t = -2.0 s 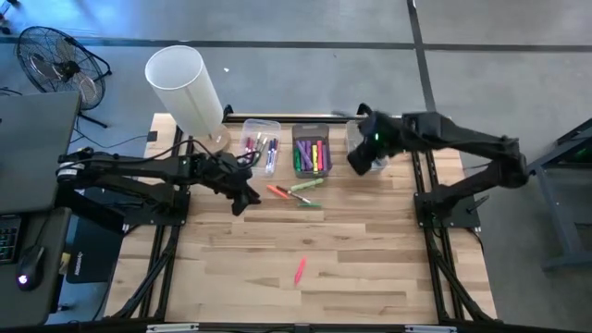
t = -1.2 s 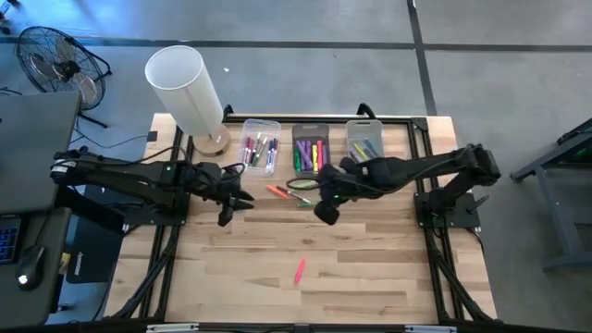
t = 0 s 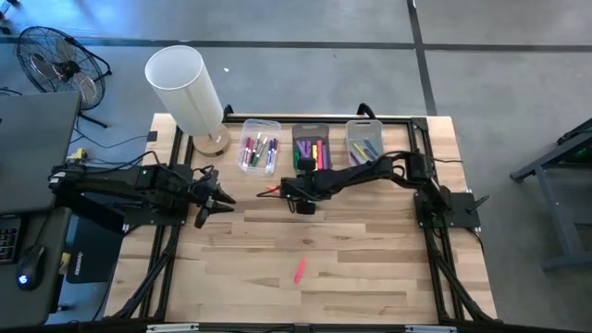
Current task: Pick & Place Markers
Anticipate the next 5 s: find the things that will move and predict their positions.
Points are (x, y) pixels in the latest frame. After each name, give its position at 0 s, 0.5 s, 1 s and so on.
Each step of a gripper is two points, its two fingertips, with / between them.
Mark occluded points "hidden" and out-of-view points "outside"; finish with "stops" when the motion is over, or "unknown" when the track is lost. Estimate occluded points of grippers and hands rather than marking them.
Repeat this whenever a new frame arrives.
light green marker: hidden hidden hidden hidden hidden hidden hidden (296, 147) hidden hidden (315, 143)
robot's left gripper: (235, 203)/(234, 210) (235, 203)/(234, 210) (235, 203)/(234, 210) (236, 203)/(234, 209) (236, 203)/(235, 209) (236, 203)/(235, 209) (236, 203)/(235, 209) (236, 202)/(235, 209) (236, 200)/(235, 207) (237, 195)/(237, 201) (244, 186)/(247, 201)
robot's right gripper: (299, 183)/(299, 182) (302, 188)/(302, 188) (306, 192)/(306, 192) (307, 188)/(306, 183) (306, 196)/(305, 191) (312, 198)/(311, 193) (314, 198)/(313, 195) (289, 161)/(290, 159) (304, 148)/(307, 146) (308, 152)/(314, 149) (328, 176)/(332, 170)

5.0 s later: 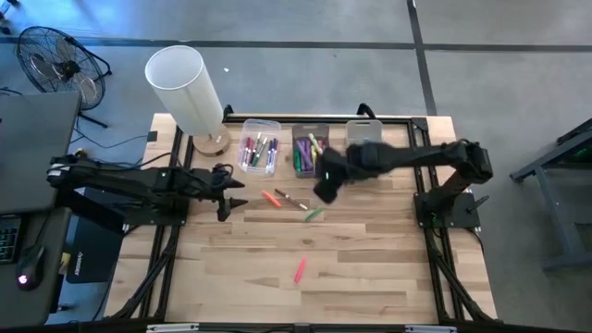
white marker with brown cap: (291, 199) hidden hidden (291, 199) (291, 201) hidden hidden hidden hidden hidden (260, 146)
orange marker: (271, 198) hidden hidden (272, 199) (272, 199) (267, 207) (264, 213) stops
robot's left gripper: (244, 186)/(247, 201) (261, 189)/(264, 204) (294, 197)/(289, 213) (300, 196)/(296, 210) (297, 201)/(295, 208) (300, 203)/(299, 204) (309, 199)/(309, 200) (308, 164)/(308, 166) (273, 132)/(274, 133) (263, 135)/(267, 138) (279, 155)/(282, 161)
robot's right gripper: (328, 176)/(332, 170) (338, 221)/(342, 215) (352, 221)/(354, 217) (357, 216)/(359, 211) (358, 213)/(359, 208) (357, 214)/(358, 209) (356, 217)/(357, 212) (349, 215)/(350, 210) (342, 201)/(345, 198) (339, 193)/(342, 189) (338, 195)/(341, 191)

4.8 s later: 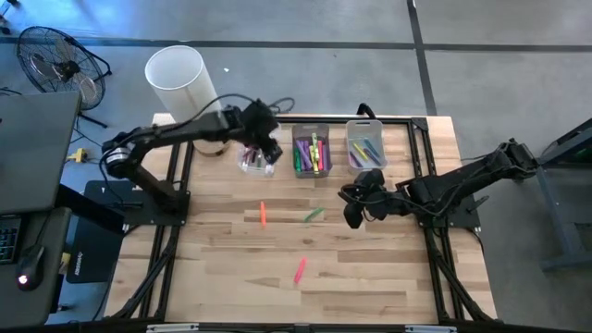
dark green marker: (314, 215) (314, 215) (314, 215) hidden hidden hidden hidden hidden hidden hidden (364, 156)
robot's left gripper: (275, 141)/(279, 146) (281, 192)/(281, 193) (276, 208)/(276, 208) (258, 209)/(258, 209) (242, 212)/(242, 212) (243, 215)/(244, 216) (259, 201)/(263, 207) (266, 199)/(273, 203) (257, 212)/(265, 214) (259, 224)/(267, 225) (275, 218)/(276, 219)
robot's right gripper: (338, 194)/(341, 190) (337, 196)/(339, 191) (330, 208)/(330, 206) (316, 220)/(315, 213) (316, 219)/(315, 216) (317, 221)/(317, 220) (345, 170)/(346, 169) (370, 144)/(372, 143) (366, 148)/(371, 144) (361, 154)/(367, 149) (368, 143)/(372, 138)

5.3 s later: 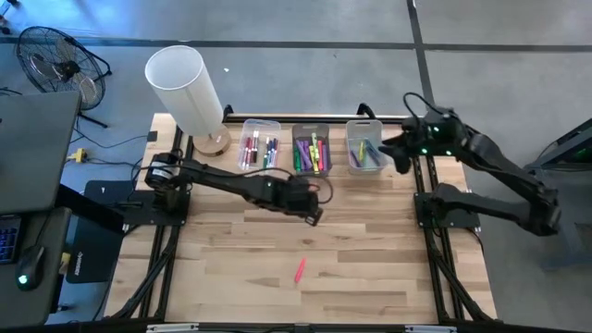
orange marker: hidden hidden hidden (358, 151) (357, 151) (366, 135) (369, 154) (372, 158) (372, 158) hidden (372, 158)
robot's left gripper: (303, 204)/(304, 205) (337, 168)/(339, 169) (353, 160)/(354, 161) (351, 160)/(353, 162) (350, 157)/(351, 158) (335, 174)/(337, 182) (317, 193)/(317, 194) (278, 192)/(278, 192) (251, 195)/(251, 195) (239, 197)/(239, 197) (235, 196)/(235, 196)
robot's right gripper: (376, 148)/(380, 143) (379, 161)/(380, 155) (357, 155)/(357, 144) (348, 150)/(348, 147) (348, 150)/(348, 149) (358, 133)/(359, 133) (361, 148)/(364, 146) (364, 145)/(367, 144) (353, 155)/(353, 155) (318, 198)/(318, 198) (310, 210)/(310, 210)

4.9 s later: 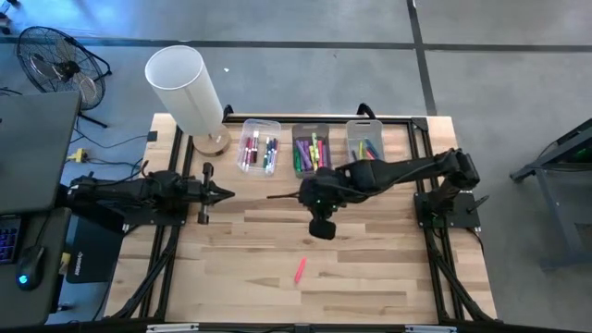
pink marker: (300, 270) (300, 270) hidden hidden hidden (299, 200) (334, 166) (363, 140) hidden hidden hidden
robot's right gripper: (310, 209)/(310, 209) (305, 232)/(303, 227) (310, 267)/(304, 263) (304, 268)/(299, 264) (304, 258)/(303, 258) (296, 199)/(296, 198) (336, 137)/(337, 136) (363, 146)/(364, 145) (366, 146)/(372, 143) (363, 145)/(370, 141) (343, 153)/(344, 150)

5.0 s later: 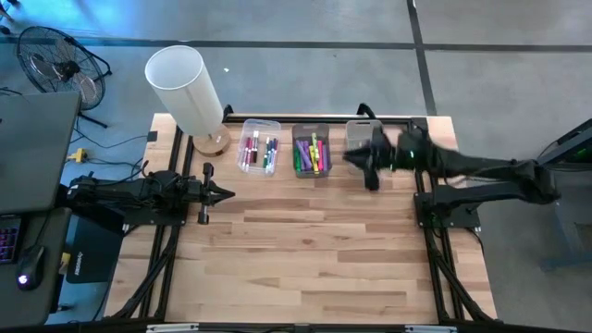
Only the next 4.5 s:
robot's right gripper: (343, 153)/(344, 150) (354, 186)/(354, 186) (366, 194)/(366, 194) (373, 195)/(373, 195) stops

